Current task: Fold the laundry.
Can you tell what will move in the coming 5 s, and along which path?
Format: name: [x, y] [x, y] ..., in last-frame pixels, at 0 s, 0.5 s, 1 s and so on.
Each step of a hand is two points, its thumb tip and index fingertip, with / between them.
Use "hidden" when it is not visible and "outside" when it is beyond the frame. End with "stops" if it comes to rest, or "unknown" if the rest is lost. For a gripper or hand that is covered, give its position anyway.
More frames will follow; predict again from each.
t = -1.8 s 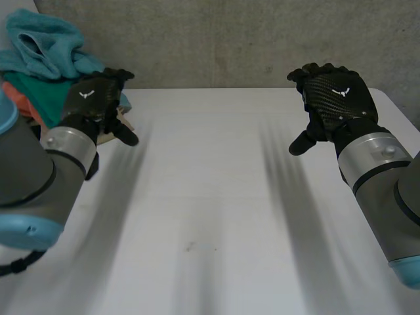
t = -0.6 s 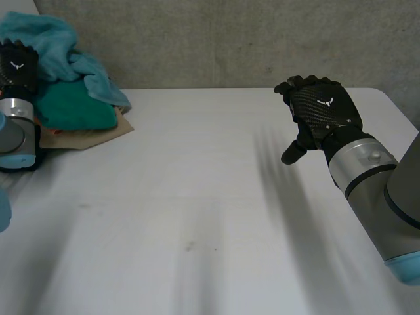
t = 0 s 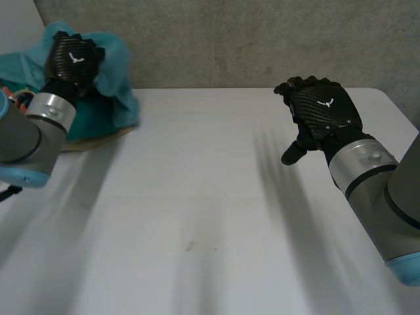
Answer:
teal towel: [82, 71] [167, 169] [166, 169] [165, 169] [165, 169] [165, 168] [161, 165] [155, 159] [157, 165] [161, 171] [178, 160]
left robot hand: [94, 77]/[101, 58] [200, 184]/[230, 117] [173, 194]/[195, 143] [145, 203]/[160, 169] [147, 200]/[158, 163] [151, 205]/[162, 168] [156, 213]/[168, 173] [160, 210]/[170, 180] [160, 160]/[168, 142] [161, 136]/[172, 115] [147, 118]/[156, 97]
right robot hand: [285, 161]/[276, 90] [285, 161]/[276, 90] [260, 198]/[245, 137] [235, 235]/[215, 185] [235, 190]/[223, 171] [233, 203]/[222, 184] [231, 201]/[221, 183] [225, 184]/[217, 167] [228, 197]/[223, 158] [209, 208]/[214, 159] [240, 151]/[240, 116]

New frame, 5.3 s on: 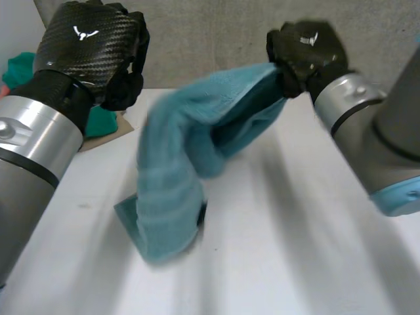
teal towel: [194, 148] [227, 219] [229, 217] [233, 207] [233, 164] [220, 198] [220, 202] [223, 202] [223, 201] [223, 115] [233, 82]
left robot hand: [131, 100]/[138, 79] [169, 196]/[177, 169] [203, 271]/[226, 212] [203, 261]/[221, 226] [126, 108]/[130, 89] [153, 173]/[160, 152] [188, 212]/[206, 162] [172, 195]/[181, 176] [160, 184]/[167, 169] [155, 71]/[161, 56] [151, 89]/[159, 66]
right robot hand: [287, 93]/[277, 69] [284, 153]/[268, 134] [295, 167]/[282, 144] [314, 171]/[307, 144] [361, 79]/[358, 43] [266, 145]/[253, 131] [259, 164]/[247, 148] [278, 153]/[269, 138] [317, 155]/[302, 138] [315, 43]/[305, 25] [303, 77]/[293, 60]

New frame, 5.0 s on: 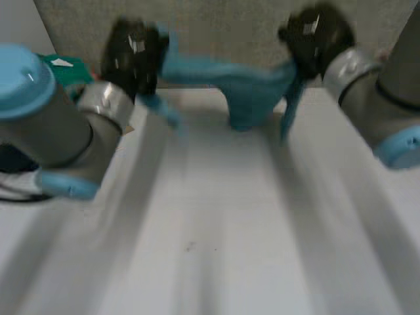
teal towel: [233, 82] [217, 159] [219, 162] [220, 159] [224, 152] [242, 162] [236, 133] [237, 133] [236, 141] [231, 148] [231, 151]
left robot hand: [151, 89]/[159, 66] [153, 184]/[161, 170] [145, 181]/[153, 166] [140, 179]/[148, 164] [137, 183]/[144, 169] [125, 203]/[131, 189] [66, 149]/[78, 125] [91, 107]/[102, 89] [112, 124]/[120, 109] [115, 175]/[122, 160] [107, 192]/[113, 178]
right robot hand: [303, 77]/[293, 60] [295, 174]/[285, 142] [310, 180]/[296, 151] [327, 160]/[314, 139] [351, 125]/[343, 113] [394, 141]/[385, 128] outside [404, 72]/[396, 58] [392, 105]/[384, 90] [374, 159]/[363, 145] [374, 184]/[363, 170]

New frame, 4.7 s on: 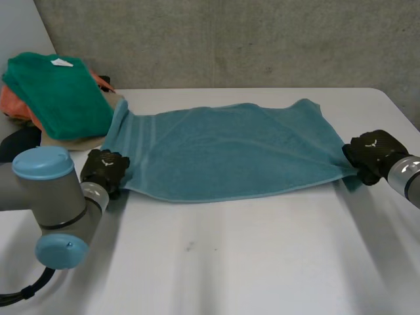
teal towel: [228, 151] [232, 151] [242, 184] [244, 188] [239, 99] [236, 86] [238, 150] [242, 186] [247, 192] [249, 195] [249, 190]
left robot hand: [117, 195]/[122, 180] [100, 191]/[107, 176] [80, 229]/[91, 213] [90, 201]/[98, 187] [73, 75]/[79, 64] [82, 90]/[87, 74] [81, 189]/[87, 172] [73, 232]/[82, 214] [72, 222]/[81, 203] [72, 217]/[80, 197] [74, 215]/[82, 197]
right robot hand: [366, 181]/[354, 167] [380, 187]/[369, 172] [408, 218]/[400, 201] [396, 183]/[386, 168] outside [401, 106]/[390, 92] [413, 176]/[401, 162] [419, 230]/[406, 213] [419, 247]/[402, 224] [419, 263]/[399, 236] outside

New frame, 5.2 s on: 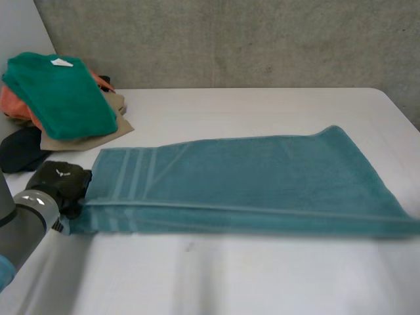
teal towel: [249, 187] [236, 171] [244, 194] [246, 198] [228, 156] [236, 182] [235, 75] [235, 113] [252, 213] [250, 198] [254, 188]
left robot hand: [76, 214]/[84, 198] [62, 171]/[70, 151] [83, 193]/[91, 177] [86, 200]/[95, 185] [32, 148]/[41, 126] [75, 156]/[83, 141] [70, 69]/[76, 56] [99, 138]/[104, 125] [62, 278]/[76, 260] [91, 201]/[101, 184] [113, 178]/[123, 150]
right robot hand: outside outside [419, 223]/[405, 199] [419, 219]/[410, 205] outside [417, 155]/[407, 140] outside [390, 156]/[379, 143] outside [406, 163]/[390, 147] [394, 157]/[379, 133]

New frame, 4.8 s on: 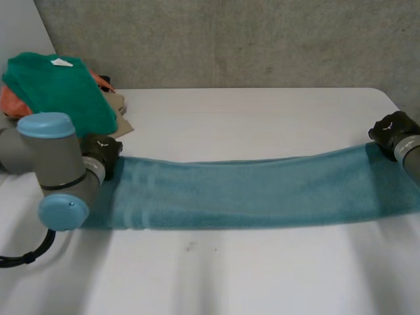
teal towel: [253, 190] [256, 184] [255, 184] [254, 186] [253, 188] [253, 190] [250, 193] [248, 194] [257, 192] [222, 192] [222, 195]
left robot hand: [110, 177]/[119, 157] [117, 181]/[129, 138] [115, 194]/[124, 144] [112, 196]/[121, 143] [109, 197]/[118, 141] [106, 198]/[115, 140] [116, 185]/[124, 126] [148, 192]/[162, 130] [160, 203]/[176, 142] [143, 182]/[154, 120] [161, 191]/[171, 129]
right robot hand: [391, 158]/[378, 144] [399, 154]/[381, 117] [406, 199]/[388, 163] [346, 194]/[326, 163] [286, 189]/[263, 163] [226, 184]/[200, 163] [186, 201]/[145, 165] [280, 203]/[257, 155] [335, 196]/[327, 181] [187, 210]/[166, 194] [223, 210]/[205, 178]

